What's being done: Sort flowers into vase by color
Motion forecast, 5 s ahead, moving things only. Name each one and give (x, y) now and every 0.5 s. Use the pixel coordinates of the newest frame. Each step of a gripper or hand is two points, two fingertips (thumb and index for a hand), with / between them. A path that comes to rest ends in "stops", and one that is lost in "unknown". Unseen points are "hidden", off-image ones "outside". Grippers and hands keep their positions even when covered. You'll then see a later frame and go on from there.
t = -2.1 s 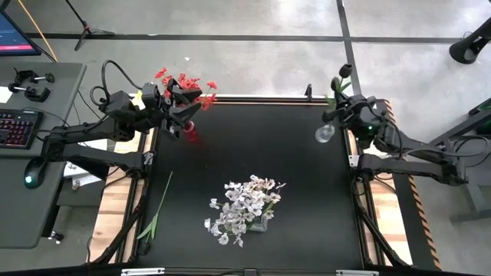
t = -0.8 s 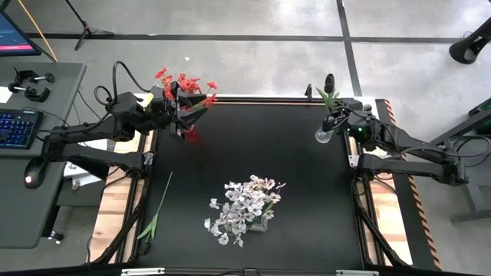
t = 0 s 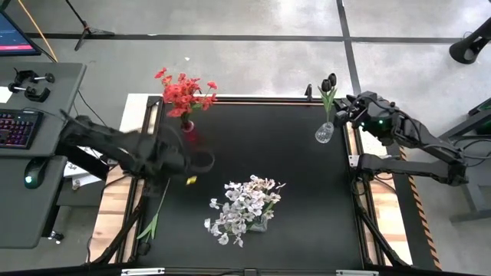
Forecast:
black tulip: (154, 219) (154, 219) (154, 219) (154, 219) (165, 228) (172, 232) (178, 230) (184, 228) stops
left gripper: (183, 159)/(173, 169) (163, 215)/(150, 212) (163, 215)/(151, 212) (162, 215)/(152, 212) (173, 220)/(168, 218) (179, 223)/(175, 221) (183, 218)/(175, 215) (186, 212)/(173, 207) (193, 214)/(180, 209) (191, 215)/(181, 212) (189, 215)/(186, 215)
right gripper: (335, 116)/(335, 101) (324, 120)/(325, 107) (323, 121)/(323, 108) (322, 122)/(321, 110) (322, 126)/(321, 113) stops

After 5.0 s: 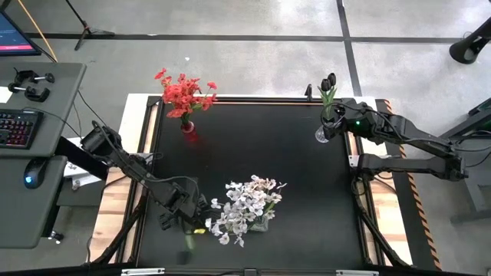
black tulip: (186, 228) (207, 190) (239, 158) (275, 133) (302, 117) (321, 105) (322, 99) (319, 96) stops
left gripper: (189, 215)/(186, 215) (195, 190)/(193, 192) (230, 162)/(230, 165) (269, 140)/(270, 142) (299, 125)/(299, 127) (321, 111)/(322, 115) (323, 107)/(324, 109) (321, 104)/(322, 106) stops
right gripper: (323, 129)/(323, 117) (323, 129)/(323, 117) (323, 129)/(323, 117) (323, 129)/(323, 117) (325, 118)/(329, 107) (328, 99)/(339, 90) (331, 105)/(340, 95) (335, 117)/(340, 106) (336, 127)/(339, 115) (331, 123)/(335, 114) (326, 121)/(330, 114)

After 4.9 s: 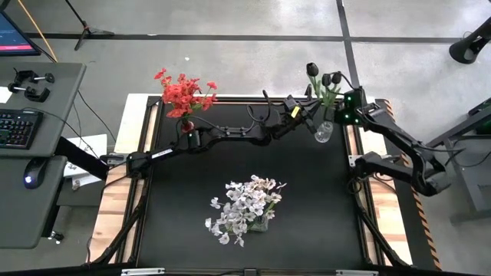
black tulip: (317, 94) (317, 94) (319, 97) (318, 107) (316, 118) (315, 123) stops
left gripper: (319, 101)/(321, 103) (319, 101)/(321, 103) (321, 104)/(323, 107) (320, 114)/(323, 118) (320, 123)/(322, 130) (314, 124)/(316, 133) (305, 119)/(306, 130) (297, 114)/(295, 127) (283, 130)/(281, 142) (259, 134)/(257, 146) (229, 132)/(228, 143)
right gripper: (327, 120)/(331, 113) (324, 123)/(327, 117) (322, 124)/(325, 119) (326, 120)/(329, 113) (330, 116)/(334, 108) (334, 111)/(338, 102) (338, 106)/(342, 97) (342, 101)/(347, 91) (354, 113)/(356, 96) (359, 117)/(360, 99) (358, 114)/(360, 103)

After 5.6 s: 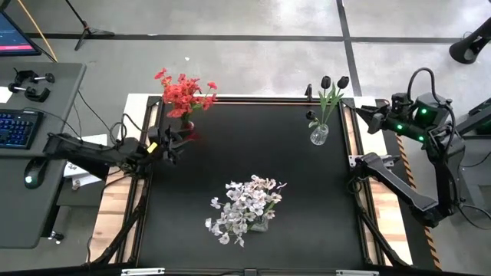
left gripper: (192, 129)/(193, 140) (191, 130)/(193, 139) (191, 131)/(193, 139) (192, 132)/(193, 139) (192, 132)/(193, 139) (192, 132)/(193, 139) (191, 131)/(193, 138) (187, 129)/(189, 134) (183, 126)/(185, 130) stops
right gripper: (357, 111)/(361, 107) (349, 106)/(353, 102) (341, 101)/(344, 98) (304, 124)/(306, 121) (297, 158)/(298, 155) (320, 161)/(321, 159) (323, 161)/(324, 159) (318, 165)/(318, 163) (312, 169)/(312, 167) stops

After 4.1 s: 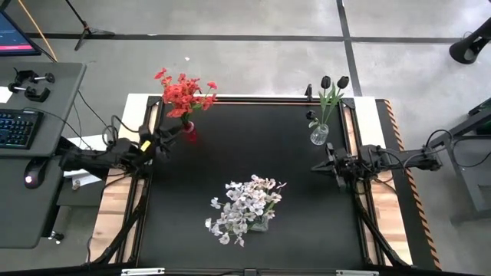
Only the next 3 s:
human hand: outside outside (2, 219)/(22, 212) (14, 211)/(37, 196) (12, 189)/(33, 174) (16, 175)/(33, 159) (17, 175)/(32, 158)

